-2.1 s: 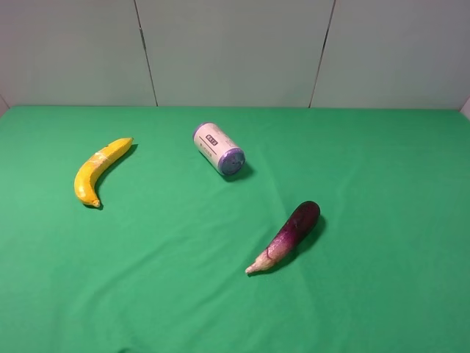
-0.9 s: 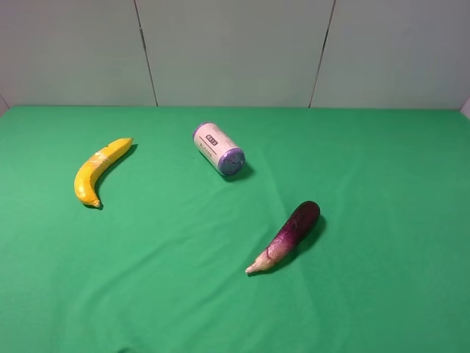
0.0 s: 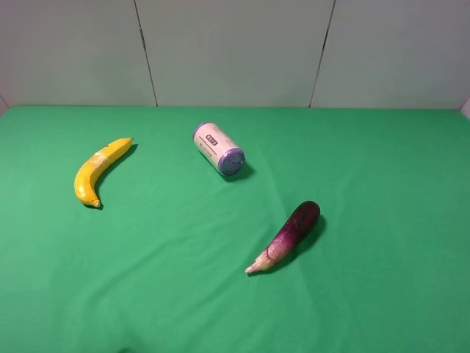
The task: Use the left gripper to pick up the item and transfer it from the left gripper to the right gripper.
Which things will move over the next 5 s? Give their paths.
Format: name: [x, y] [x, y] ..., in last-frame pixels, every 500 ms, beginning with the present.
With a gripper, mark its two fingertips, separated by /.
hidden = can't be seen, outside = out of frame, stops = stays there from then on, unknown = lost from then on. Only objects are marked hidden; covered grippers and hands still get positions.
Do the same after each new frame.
yellow banana: [98, 165] [98, 165] [98, 165] [98, 165] [98, 165] [98, 165] [98, 165] [108, 170] [111, 171] [106, 164] [100, 138]
left gripper: outside outside [0, 196]/[16, 191] [8, 197]/[60, 192] [36, 192]/[96, 190] [58, 193]/[111, 192] [69, 197]/[114, 196] [80, 197]/[104, 196] [81, 196]/[101, 196] [76, 189]/[96, 190] [64, 163]/[87, 166]

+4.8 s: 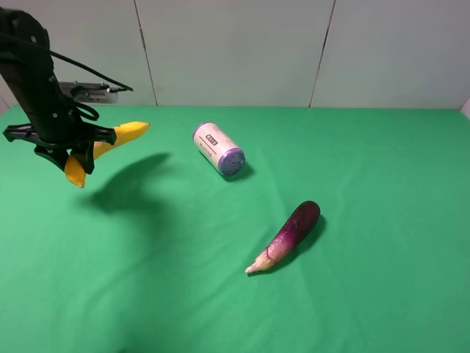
yellow banana: [101, 146] [100, 127] [128, 105] [181, 91] [243, 85] [284, 91] [320, 100] [355, 109] stops
left gripper: [67, 171]/[90, 174] [59, 150]/[83, 155] [89, 132]/[110, 137] [139, 119]/[158, 126] [194, 114]/[211, 121] [233, 121]/[249, 125] [267, 132]/[283, 131] [301, 142]/[317, 137] [304, 144]/[320, 138] [306, 146]/[321, 140] [313, 144]/[323, 146]
right gripper: outside outside outside outside [431, 101]/[469, 134] [412, 94]/[452, 128] [388, 84]/[428, 120] [363, 74]/[403, 112] [365, 79]/[396, 109] [367, 85]/[388, 107] [368, 90]/[384, 106]

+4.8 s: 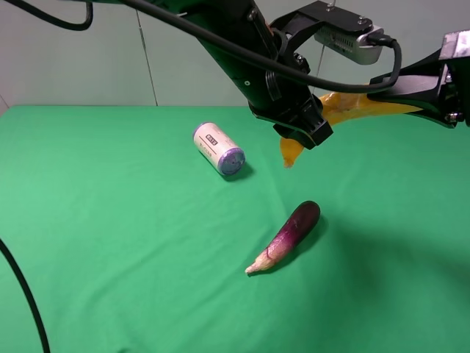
yellow banana: [358, 110] [356, 111] [355, 113] [355, 113] [355, 115] [356, 118] [357, 123] [357, 124] [357, 124] [357, 126] [358, 133]
left gripper: [307, 147]/[322, 140] [322, 139]/[324, 155] [320, 124]/[310, 159] [256, 94]/[242, 135] [148, 115]/[157, 155] [62, 132]/[90, 171] outside outside outside outside outside
right gripper: [369, 89]/[384, 105] [368, 91]/[383, 108] [367, 93]/[383, 110] [367, 94]/[383, 110] [368, 97]/[383, 113] [368, 100]/[383, 116] [368, 105]/[383, 119] [368, 106]/[383, 121] [368, 106]/[383, 121] [368, 108]/[383, 123] [367, 115]/[383, 129]

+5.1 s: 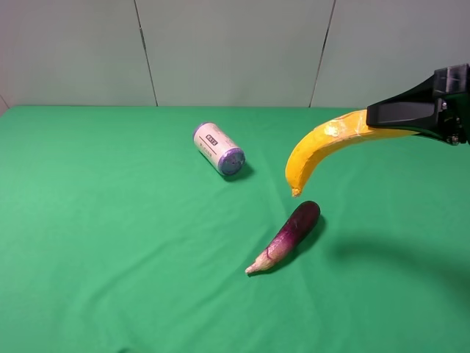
yellow banana: [358, 135] [358, 135] [359, 135] [366, 141] [368, 157] [366, 140] [386, 142] [389, 152] [392, 162] [397, 173] [397, 176]
right gripper: [367, 116]/[383, 130] [367, 116]/[383, 130] [369, 116]/[385, 131] [376, 123]/[392, 137] [374, 139]/[388, 152] [373, 123]/[386, 136] [395, 125]/[406, 138] [398, 135]/[411, 149] [400, 145]/[416, 161] [389, 147]/[426, 178] [389, 143]/[431, 177]

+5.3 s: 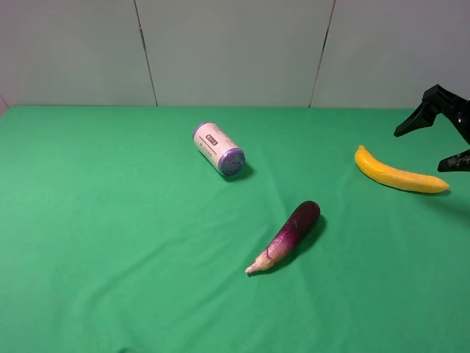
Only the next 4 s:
right gripper: [395, 133]/[438, 168] [432, 92]/[467, 133] outside outside outside outside outside outside outside

